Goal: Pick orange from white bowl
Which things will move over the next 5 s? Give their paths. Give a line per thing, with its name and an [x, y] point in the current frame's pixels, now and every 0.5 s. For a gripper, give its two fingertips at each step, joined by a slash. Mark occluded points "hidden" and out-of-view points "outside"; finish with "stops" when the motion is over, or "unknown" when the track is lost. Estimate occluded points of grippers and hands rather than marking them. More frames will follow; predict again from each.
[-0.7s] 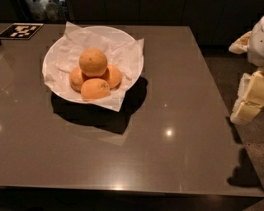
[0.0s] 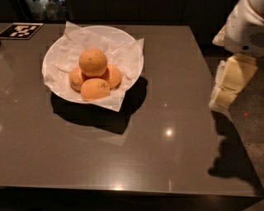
robot gripper: [217, 107]/[214, 42] [199, 97]/[198, 33] [174, 86]/[177, 21] [143, 76]/[146, 14] [120, 71]/[123, 10] [102, 68]/[104, 9] [84, 66]/[85, 8] [84, 66]/[86, 10] [90, 71]/[93, 18] [94, 75]/[99, 24] [96, 75]/[101, 26]

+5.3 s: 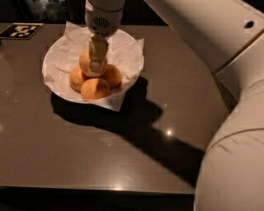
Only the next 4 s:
orange: [93, 63] [93, 63] [93, 63] [93, 63] [92, 62] [89, 60] [87, 58] [84, 55] [82, 52]
robot gripper: [94, 75]/[100, 27] [92, 76]/[97, 31] [94, 77]/[97, 34] [96, 77]/[98, 45] [96, 76]/[97, 49] [95, 74]/[95, 48] [94, 73]/[93, 45] [93, 71]/[92, 41] [92, 70]/[90, 37]

